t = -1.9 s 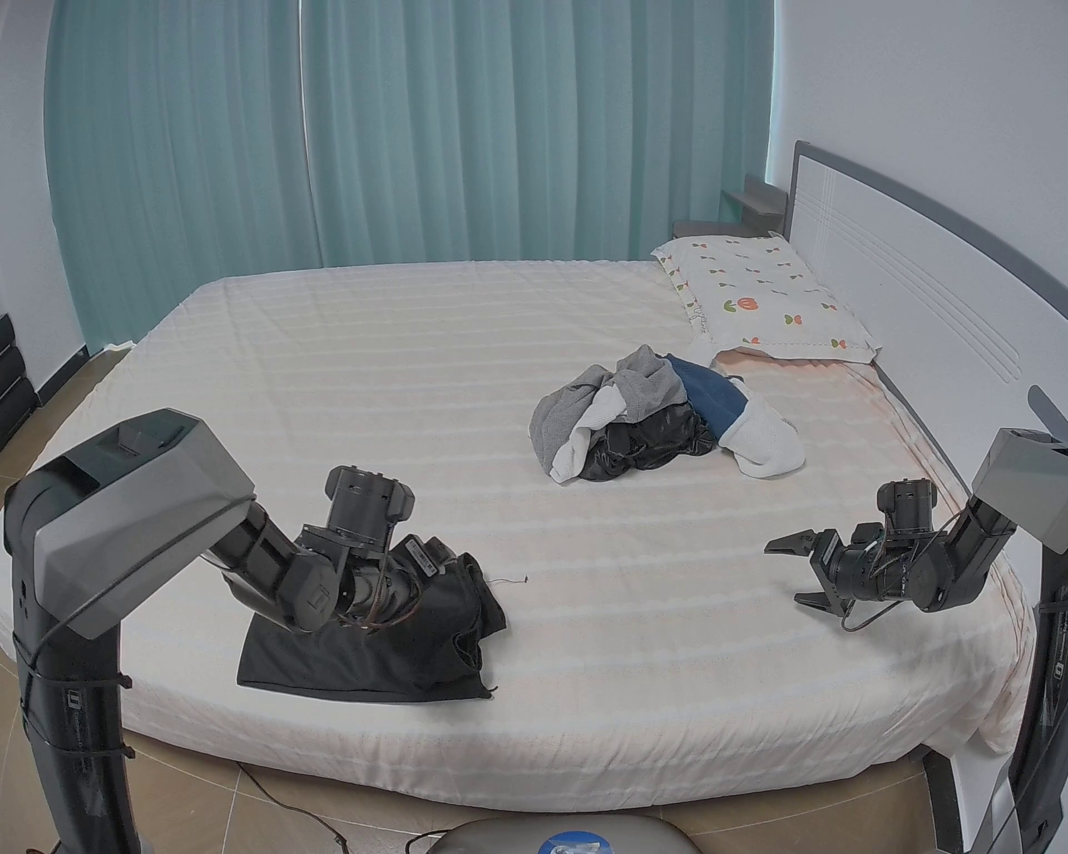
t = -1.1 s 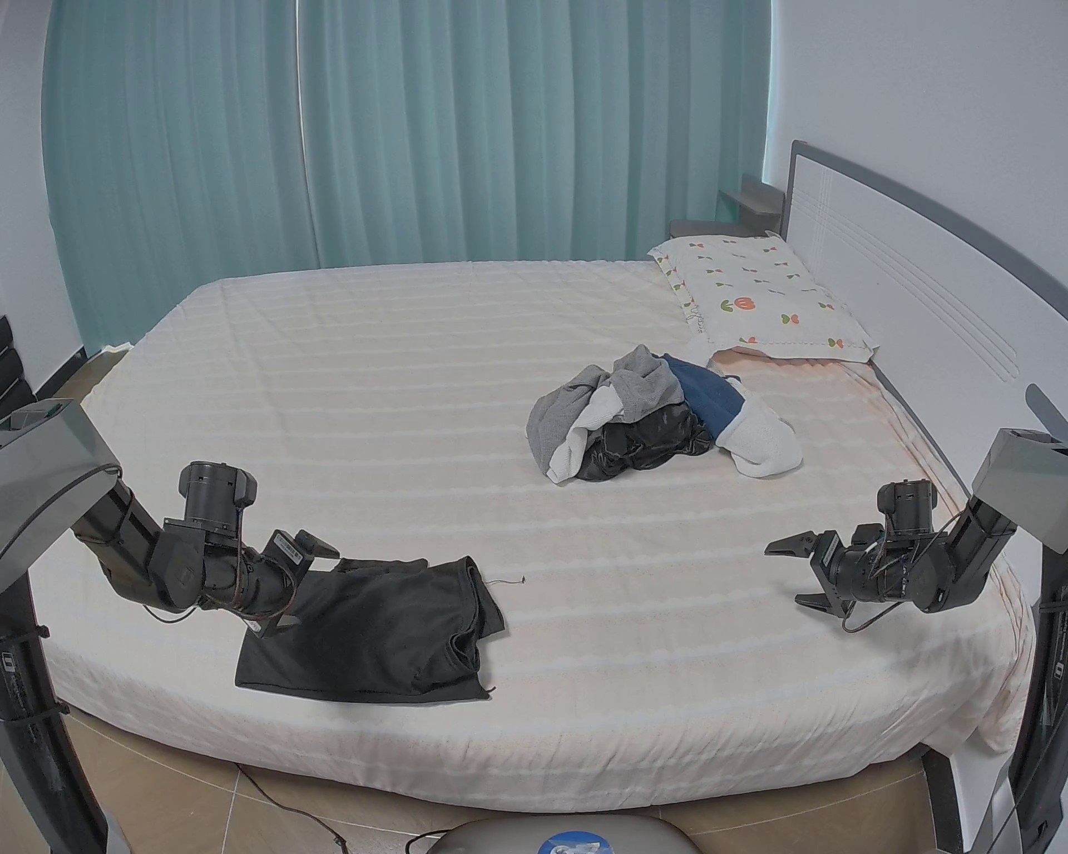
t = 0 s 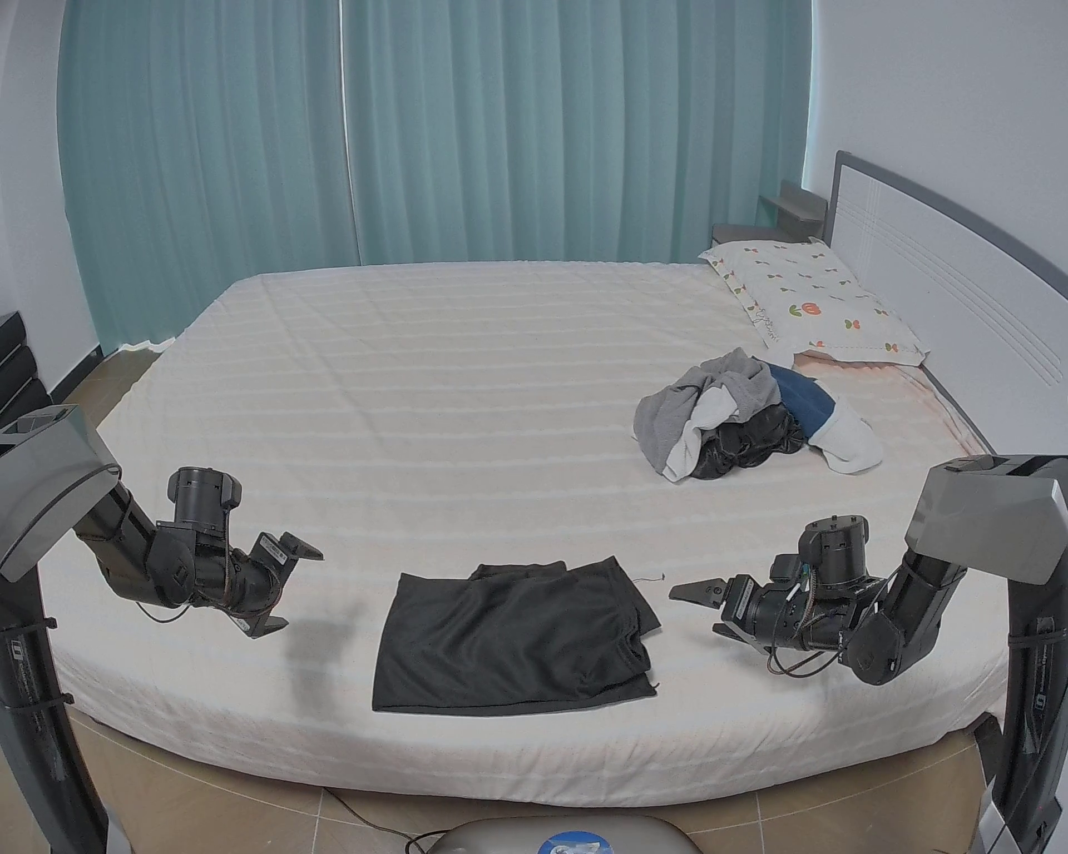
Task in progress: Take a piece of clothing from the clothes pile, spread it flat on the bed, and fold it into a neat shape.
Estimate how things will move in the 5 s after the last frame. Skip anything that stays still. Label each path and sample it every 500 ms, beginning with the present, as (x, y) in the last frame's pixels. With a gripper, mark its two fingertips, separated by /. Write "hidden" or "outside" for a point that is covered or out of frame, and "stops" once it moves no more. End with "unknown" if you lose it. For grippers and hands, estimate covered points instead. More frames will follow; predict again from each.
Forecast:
black folded garment: (516, 642) (559, 647) (579, 650) (584, 651) (587, 652) (587, 656) (588, 665) (589, 675) stops
robot's right gripper: (676, 587)/(718, 621) (655, 608)/(703, 636) (671, 629)/(717, 648) (722, 668)/(726, 669) (724, 670)/(733, 671) (701, 605)/(749, 632) (679, 564)/(723, 598) (692, 587)/(701, 595) (705, 579)/(708, 581) (718, 572)/(720, 574) (711, 568)/(728, 585)

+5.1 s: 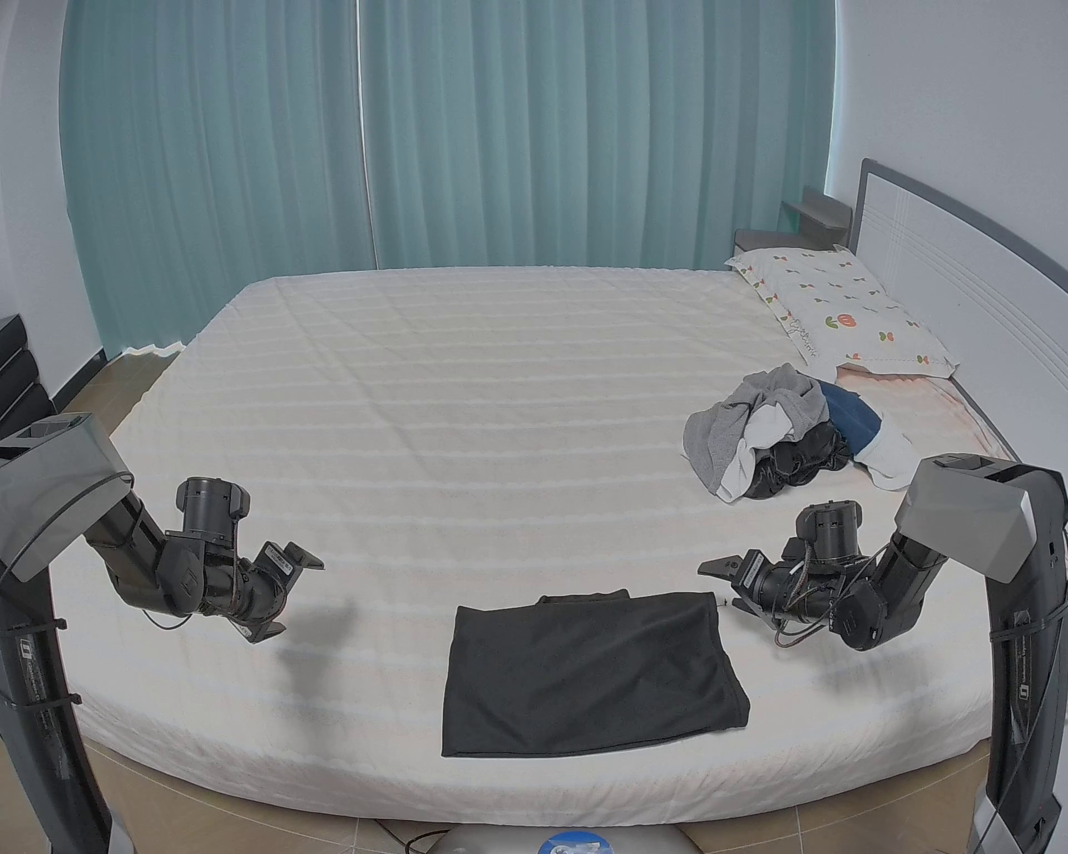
black folded garment: (592, 674) (592, 666) (592, 657) (593, 650) (594, 650) (586, 651) (544, 652) (509, 656) stops
robot's left gripper: (283, 624)/(320, 565) (283, 623)/(320, 565) (283, 625)/(320, 567) (284, 625)/(321, 567) (284, 625)/(321, 567) (286, 625)/(323, 566) (303, 626)/(343, 568) (313, 634)/(359, 582) (338, 629)/(395, 594) (354, 644)/(413, 621) (358, 649)/(414, 627)
robot's right gripper: (704, 563)/(735, 595) (699, 611)/(741, 638) (700, 649)/(744, 661) (736, 674)/(739, 674) (730, 678)/(747, 677) (735, 595)/(773, 625) (743, 574)/(778, 608) stops

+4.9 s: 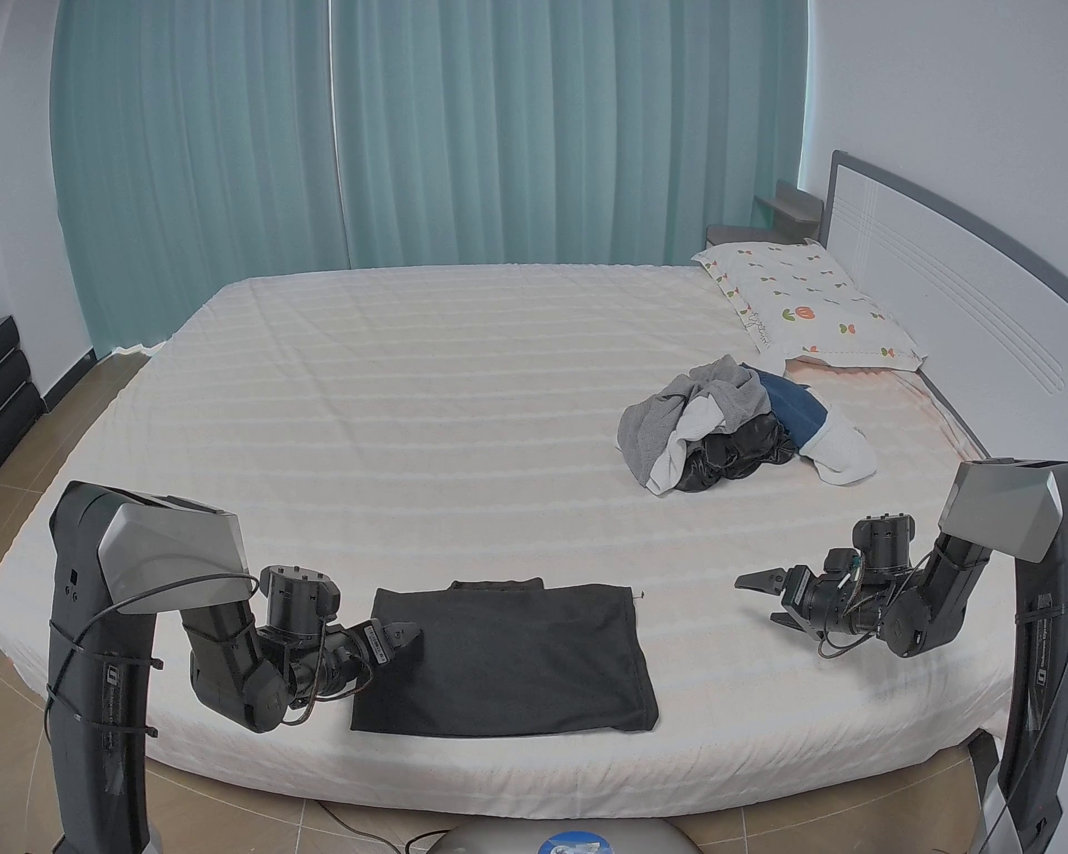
robot's left gripper: (356, 651)/(415, 628) (387, 641)/(391, 639) (380, 638)/(384, 636) (377, 636)/(382, 634) (370, 638)/(375, 636) (368, 638)/(372, 636) (367, 637)/(372, 635) (367, 639)/(372, 638) (366, 644)/(370, 642) (340, 657)/(397, 627) (301, 596)/(345, 551)

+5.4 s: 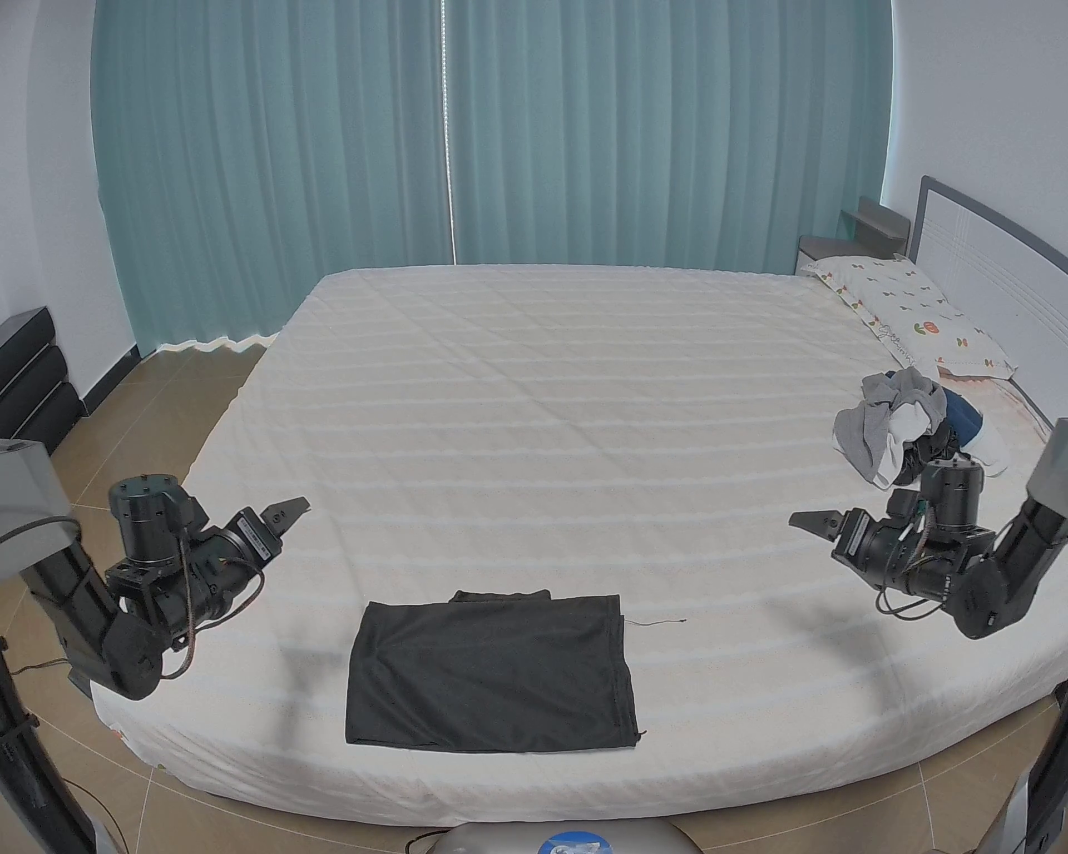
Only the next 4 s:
robot's left gripper: (256, 550)/(304, 504) (154, 514)/(212, 479) (83, 603)/(147, 602) (62, 707)/(136, 744) (58, 710)/(134, 758) (51, 711)/(125, 751) stops
robot's right gripper: (795, 514)/(835, 548) (900, 527)/(938, 539) (954, 686)/(1000, 644) (975, 744)/(1035, 688) (989, 736)/(1053, 678) (987, 739)/(1054, 673) (999, 725)/(1060, 669) (994, 727)/(1053, 687) (997, 724)/(1055, 684)

